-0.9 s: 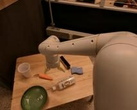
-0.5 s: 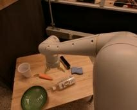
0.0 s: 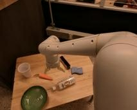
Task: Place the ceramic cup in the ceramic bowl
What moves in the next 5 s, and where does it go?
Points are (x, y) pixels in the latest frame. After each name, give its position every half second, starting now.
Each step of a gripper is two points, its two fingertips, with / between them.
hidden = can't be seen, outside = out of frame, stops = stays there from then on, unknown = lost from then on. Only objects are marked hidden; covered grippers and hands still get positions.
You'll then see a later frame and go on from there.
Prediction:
translucent white cup: (25, 70) (25, 70) (25, 70) (25, 70) (25, 70) (25, 70) (25, 70) (25, 70) (25, 70) (28, 70) (33, 77)
robot's right gripper: (46, 73)/(63, 71) (46, 73)/(63, 71) (46, 73)/(63, 71) (44, 68)/(60, 66) (29, 59)/(47, 57) (20, 62)/(37, 58) (20, 65)/(36, 61) (22, 69)/(37, 65) (27, 71)/(34, 68) (31, 68)/(32, 67) (40, 71)/(41, 71)

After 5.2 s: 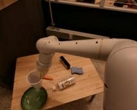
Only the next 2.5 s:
translucent white cup: (35, 80) (32, 89) (33, 92) (32, 94) stops
robot's right gripper: (40, 76)/(41, 75) (37, 85)/(38, 85) (36, 88)/(37, 87) (32, 94)/(40, 86) (30, 94)/(43, 83) (28, 89)/(42, 77)

